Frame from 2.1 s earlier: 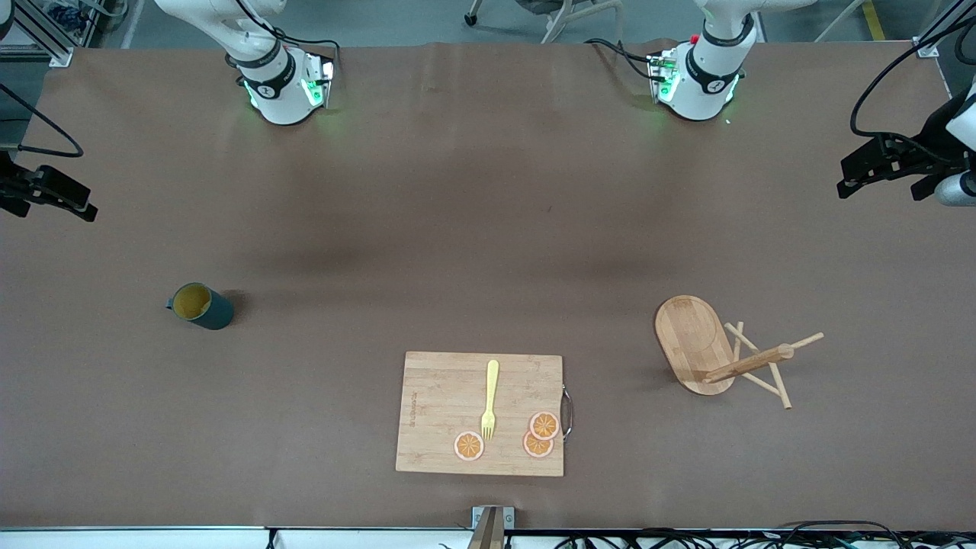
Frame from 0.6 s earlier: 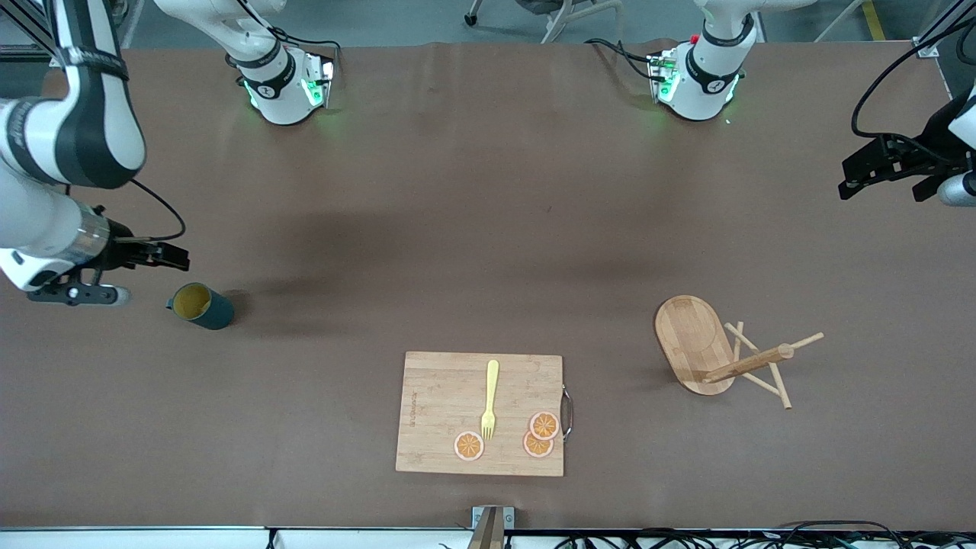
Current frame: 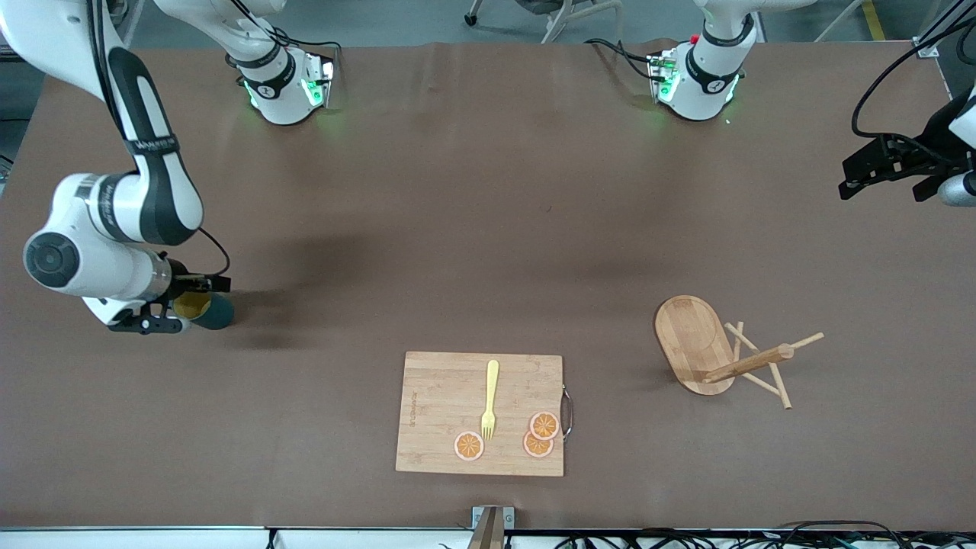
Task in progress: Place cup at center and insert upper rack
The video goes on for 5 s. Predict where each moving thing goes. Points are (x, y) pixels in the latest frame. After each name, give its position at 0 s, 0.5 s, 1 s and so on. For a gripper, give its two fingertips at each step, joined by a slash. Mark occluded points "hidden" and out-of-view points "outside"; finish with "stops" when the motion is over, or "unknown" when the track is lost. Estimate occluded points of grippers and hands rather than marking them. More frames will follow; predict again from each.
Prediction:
dark teal cup: (204, 307) (206, 308) (206, 308) (212, 306) (219, 303) (268, 299) (355, 296) hidden hidden hidden hidden
robot's right gripper: (181, 285)/(224, 287) (186, 294)/(228, 295) (196, 297)/(232, 297) (208, 300)/(226, 301) (217, 301)/(218, 301) (267, 289)/(269, 288) (384, 284)/(386, 284) (467, 269)/(468, 268) (522, 252)/(524, 252) (529, 260)/(531, 260) (529, 261)/(530, 261)

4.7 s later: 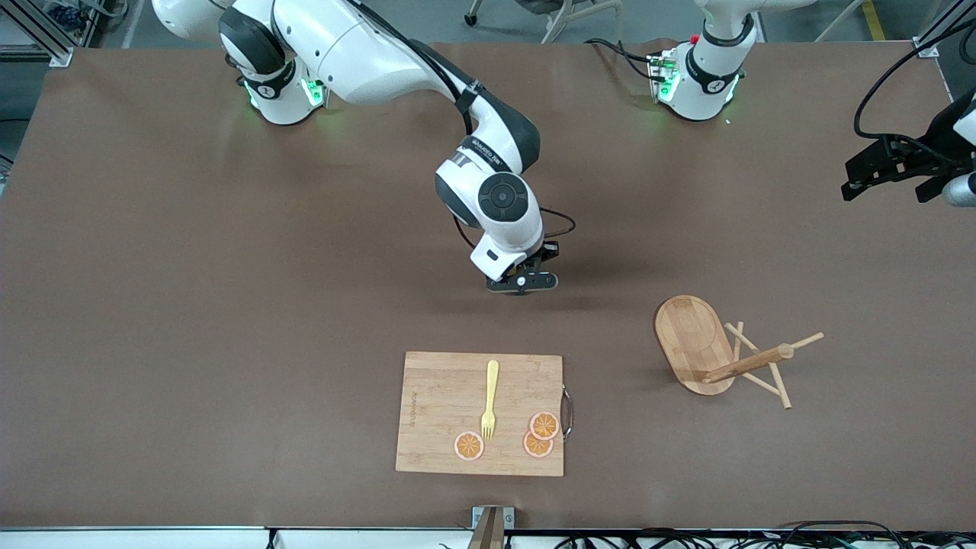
robot's left gripper: (846, 195)/(915, 197) (847, 196)/(916, 198) (825, 203)/(891, 206) (774, 190)/(837, 198) (699, 174)/(758, 180) (613, 174)/(669, 175) (516, 186)/(566, 180) (468, 193)/(511, 179) (460, 203)/(497, 188) (455, 227)/(492, 215) (459, 239)/(495, 228)
robot's right gripper: (529, 261)/(530, 261) (529, 261)/(530, 261) (519, 262)/(542, 260) (500, 258)/(544, 256) (366, 265)/(419, 275) (174, 277)/(233, 287) (22, 267)/(84, 272) outside/(64, 249) (19, 229)/(82, 231) (26, 213)/(88, 214) (33, 215)/(95, 216)

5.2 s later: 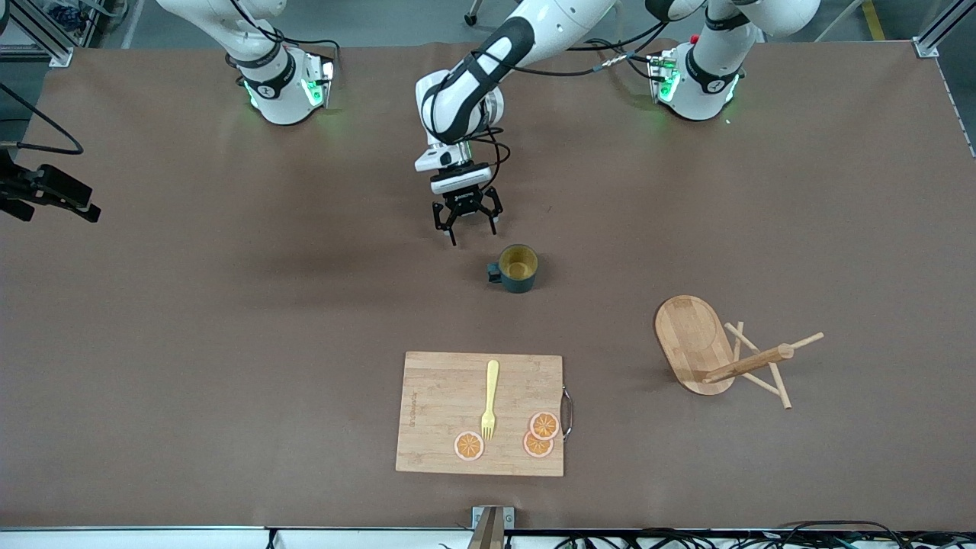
robot's left gripper: (456, 243)/(493, 233) (458, 259)/(495, 248) (458, 265)/(495, 256) (463, 278)/(499, 268) (460, 282)/(495, 273) (462, 286)/(496, 277) (468, 293)/(499, 283) (474, 294)/(494, 288) (485, 294)/(487, 293) (478, 286)/(480, 285) (480, 269)/(482, 268)

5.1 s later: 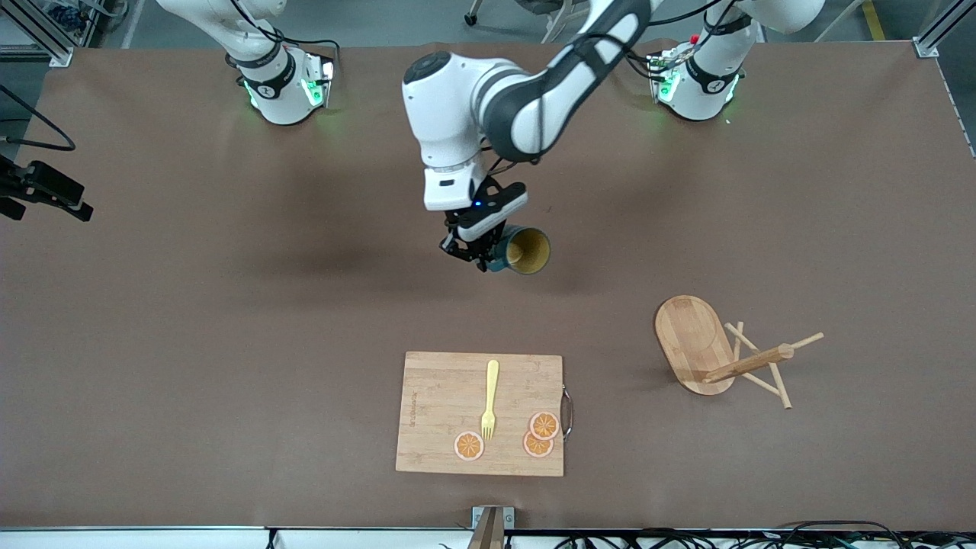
dark teal cup: (520, 250) (557, 246) (590, 234) (629, 245) (661, 260) (686, 274) (695, 289) (701, 303) (706, 311) (721, 320) (727, 323)
robot's left gripper: (484, 268)/(486, 267) (517, 266)/(519, 263) (570, 271)/(571, 268) (635, 286)/(635, 284) (661, 296)/(662, 294) (668, 305)/(668, 303) (678, 318)/(679, 316) (685, 333)/(685, 331) (689, 343)/(689, 340) (708, 350)/(708, 348) (715, 354)/(715, 351)

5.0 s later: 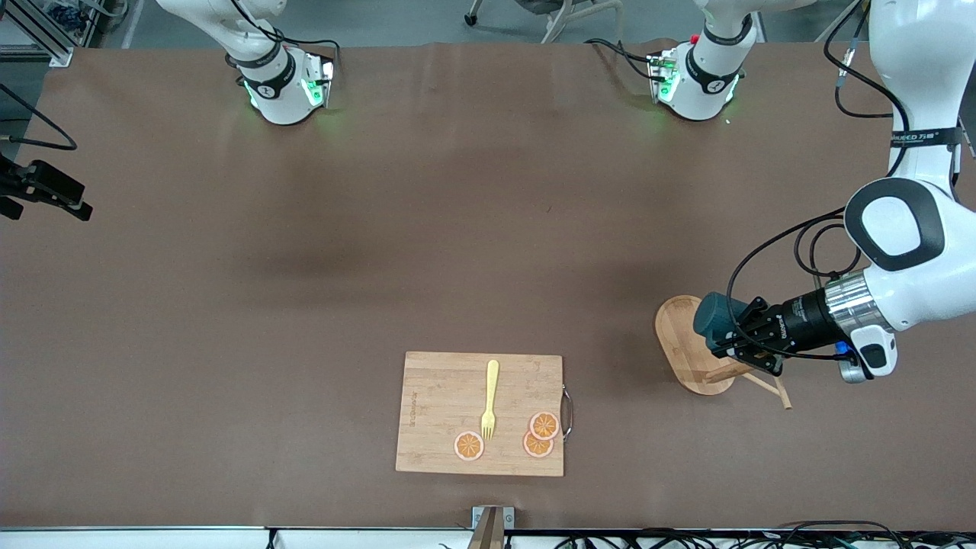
robot's left gripper: (715, 354)/(715, 352) (722, 358)/(721, 352) (741, 381)/(735, 349) (776, 393)/(772, 347) (805, 357)/(813, 315) (831, 280)/(873, 264) (842, 242)/(899, 240) (837, 227)/(898, 229) (835, 226)/(898, 229) (842, 225)/(906, 229) (854, 210)/(919, 215)
robot's right gripper: (21, 213)/(86, 215) (21, 213)/(86, 215) (15, 213)/(81, 214) (15, 213)/(81, 214) (14, 213)/(80, 214) (13, 212)/(79, 214) (13, 212)/(79, 214) (14, 211)/(80, 212) (21, 208)/(86, 209) (23, 188)/(88, 189) (30, 180)/(93, 181)

